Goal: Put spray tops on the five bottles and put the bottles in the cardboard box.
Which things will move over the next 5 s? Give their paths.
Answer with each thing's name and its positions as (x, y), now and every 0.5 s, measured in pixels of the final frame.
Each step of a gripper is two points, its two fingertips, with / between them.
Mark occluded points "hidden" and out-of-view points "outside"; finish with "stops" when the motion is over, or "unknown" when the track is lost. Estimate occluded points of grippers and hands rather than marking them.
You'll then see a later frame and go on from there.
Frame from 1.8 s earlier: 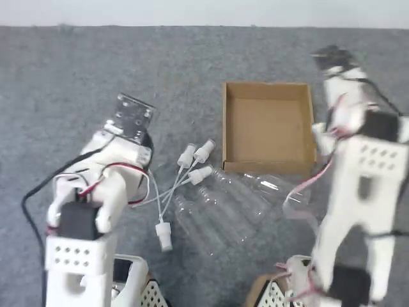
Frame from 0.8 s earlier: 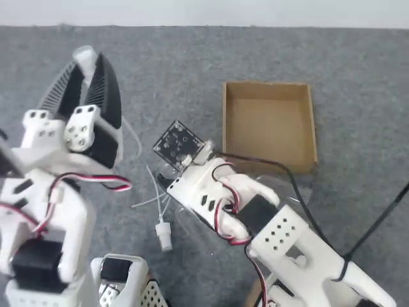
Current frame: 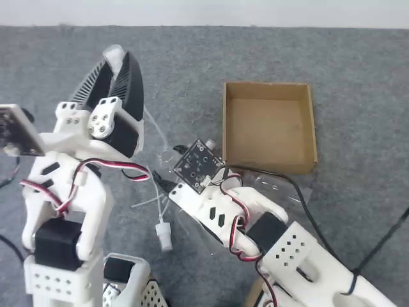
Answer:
clear plastic bottle: (173, 171) (174, 173) (174, 173) (176, 173) (177, 173) (177, 173) (177, 173) (187, 160) (198, 136) (191, 132) (209, 126)
white spray top: (119, 70) (126, 81) (151, 106) (158, 123) (164, 142) (166, 145) hidden (176, 130) (188, 100) (183, 94) (206, 90)
left gripper: (105, 59)/(128, 51) (114, 70)/(135, 63) (142, 91)/(162, 89) (148, 95)/(172, 99) (144, 94)/(169, 99) (147, 101)/(165, 105) (137, 109)/(157, 112) (114, 118)/(135, 117) (139, 141)/(162, 148) (163, 146)/(191, 164) (159, 144)/(180, 158)
right gripper: (153, 170)/(173, 147) (154, 172)/(174, 150) (153, 175)/(171, 148) (154, 173)/(174, 148) (155, 172)/(176, 149) (154, 171)/(176, 148) (154, 171)/(176, 148) (164, 156)/(188, 135) (174, 128)/(202, 110) (168, 122)/(197, 107) (188, 114)/(218, 102)

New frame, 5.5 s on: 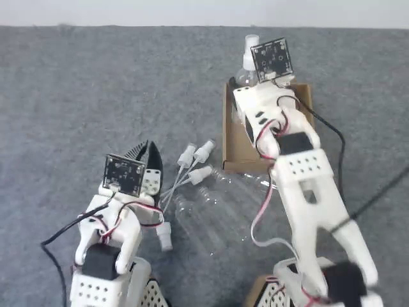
white spray top: (251, 56) (242, 61) (247, 65) (247, 67) (251, 66) (251, 67) (249, 69) stops
right gripper: (231, 78)/(259, 72) (225, 80)/(251, 74) (230, 81)/(255, 76) (230, 81)/(256, 77) (232, 80)/(264, 77) (232, 80)/(270, 76) (231, 73)/(271, 67) (233, 52)/(275, 49) (259, 106)/(300, 96) (252, 195)/(275, 174) (264, 200)/(283, 178)

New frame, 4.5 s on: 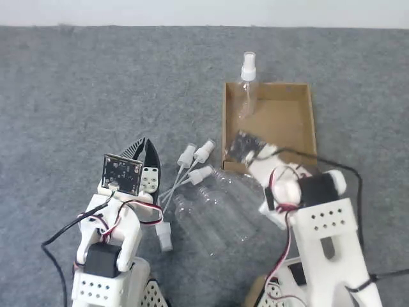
clear plastic bottle: (279, 189) (279, 189) (277, 189) (275, 190) (297, 190) (336, 189) hidden hidden hidden hidden hidden
left gripper: (144, 138)/(148, 138) (144, 138)/(148, 138) (144, 138)/(148, 138) (144, 138)/(148, 138) (144, 138)/(148, 139) (143, 139)/(147, 140) (151, 138)/(161, 141) (170, 146)/(185, 151) (173, 145)/(188, 150) (165, 134)/(178, 139) (158, 135)/(170, 139)
right gripper: (252, 195)/(275, 174) (264, 200)/(283, 178) (267, 201)/(284, 180) (269, 201)/(283, 182) (294, 201)/(307, 183) (333, 201)/(348, 182) (374, 206)/(391, 191) (392, 209)/(408, 196) (390, 206)/(407, 194) (387, 203)/(405, 191) (381, 193)/(400, 182)

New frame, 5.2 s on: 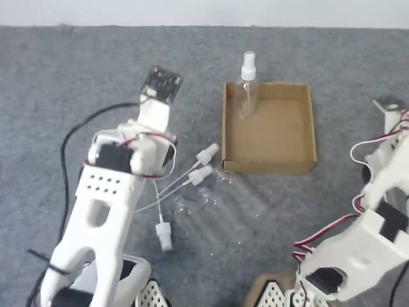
white spray top: hidden hidden hidden hidden hidden (102, 113) (88, 94) (102, 85) (116, 81) (128, 91) (141, 112)
left gripper: (155, 142)/(168, 146) (155, 152)/(168, 155) (155, 152)/(168, 155) (150, 141)/(163, 145) (136, 127)/(151, 129) (91, 100)/(114, 94) (72, 80)/(98, 70) (87, 71)/(111, 61) (101, 68)/(125, 58) (115, 78)/(136, 70) (121, 89)/(140, 84)
right gripper: (377, 184)/(396, 174) (373, 180)/(392, 170) (372, 182)/(391, 171) (364, 145)/(389, 136) (333, 121)/(362, 111) (223, 155)/(249, 137) (167, 183)/(188, 160) (157, 185)/(177, 162) (157, 184)/(176, 161) stops

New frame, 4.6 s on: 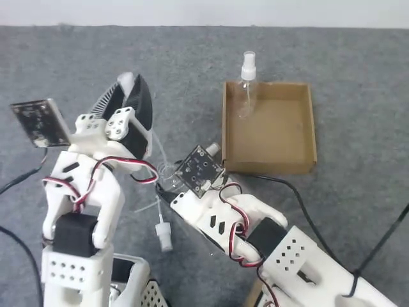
clear plastic bottle: (176, 184) (178, 183) (180, 183) (181, 183) (182, 184) (183, 185) (182, 184) (206, 165) (208, 158) (204, 156) (199, 153)
white spray top: (131, 94) (143, 116) (155, 138) (164, 156) (165, 158) (166, 160) (165, 158) (192, 133) (197, 125) (195, 123) (193, 120)
left gripper: (119, 81)/(139, 74) (122, 91)/(140, 86) (125, 101)/(140, 99) (133, 110)/(144, 111) (153, 114)/(159, 116) (167, 115)/(173, 117) (155, 107)/(185, 117) (139, 124)/(174, 135) (141, 133)/(176, 146) (147, 139)/(183, 154) (153, 144)/(190, 162)
right gripper: (157, 183)/(176, 161) (157, 181)/(177, 160) (157, 179)/(178, 159) (158, 178)/(179, 159) (158, 180)/(179, 159) (159, 182)/(180, 159) (158, 180)/(179, 159) (182, 156)/(208, 138) (183, 145)/(210, 128) (175, 138)/(203, 122) (168, 131)/(197, 116)

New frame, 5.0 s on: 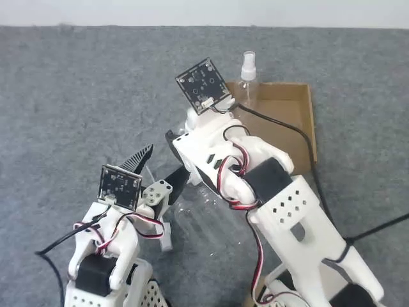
clear plastic bottle: (199, 153) (231, 148) (262, 142) (293, 136) (293, 137) (293, 141) (293, 144) stops
white spray top: (193, 120) hidden hidden hidden hidden hidden hidden hidden (297, 126) stops
right gripper: (168, 131)/(197, 116) (208, 124)/(236, 113) (248, 116)/(275, 110) (288, 109)/(314, 106) (287, 111)/(314, 109) (285, 118)/(316, 115) (283, 126)/(318, 122) (282, 122)/(320, 118) (281, 125)/(322, 120) (275, 139)/(319, 136) (273, 149)/(317, 147)

